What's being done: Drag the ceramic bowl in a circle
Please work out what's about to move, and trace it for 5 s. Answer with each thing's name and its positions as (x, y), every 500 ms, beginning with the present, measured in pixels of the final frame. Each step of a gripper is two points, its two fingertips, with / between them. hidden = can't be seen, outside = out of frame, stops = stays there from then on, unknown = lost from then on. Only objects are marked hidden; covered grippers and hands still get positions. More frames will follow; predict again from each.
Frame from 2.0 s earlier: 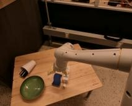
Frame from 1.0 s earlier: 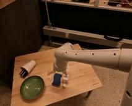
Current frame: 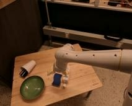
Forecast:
green ceramic bowl: (32, 88) (32, 88) (32, 88) (32, 88) (30, 89) (27, 90) (24, 91) (27, 85) (36, 83) (37, 91) (36, 101)
robot's right gripper: (62, 75)/(47, 76) (58, 77)/(43, 78) (52, 79)/(37, 81) (48, 83)/(34, 86) (44, 85)/(35, 87) (39, 87)/(37, 88) (36, 86)/(34, 87) (37, 80)/(36, 81) (46, 78)/(45, 79) (53, 81)/(51, 81) (49, 92)/(47, 94)

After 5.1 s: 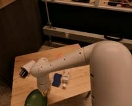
green ceramic bowl: (36, 103) (27, 100) (18, 97) (27, 89) (36, 81) (46, 81) (41, 92) (31, 101) (24, 95) (29, 82) (37, 74)
white paper cup with black pens: (28, 68) (28, 68) (28, 68) (27, 67) (27, 67) (27, 67) (26, 66) (27, 66) (27, 66) (26, 63) (27, 63)
robot's right gripper: (47, 95)/(45, 96) (34, 95)/(32, 97) (29, 90)/(27, 92) (38, 78)/(36, 79) (47, 74)/(45, 75) (55, 75)/(54, 76) (53, 84)/(51, 85) (42, 94)/(40, 95) (34, 89)/(32, 90) (37, 73)/(35, 73) (47, 70)/(45, 71)

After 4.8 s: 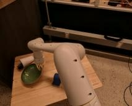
green ceramic bowl: (32, 74) (44, 74) (46, 82) (39, 96) (27, 100) (20, 94) (24, 84) (37, 76) (47, 77) (45, 92) (35, 105)
robot's right gripper: (42, 70)/(40, 71) (54, 70)/(52, 71) (56, 76)/(54, 76) (50, 89)/(48, 90) (38, 93)/(36, 94) (28, 88)/(26, 89) (34, 78)/(32, 79) (48, 70)/(47, 71) (56, 72)/(55, 73) (55, 84)/(53, 85) (46, 97)/(44, 98)

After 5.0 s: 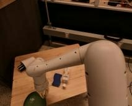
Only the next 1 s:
green ceramic bowl: (35, 105) (22, 101) (21, 91)
robot's right gripper: (46, 97)/(44, 98) (32, 94)/(30, 96) (31, 84)/(29, 85)

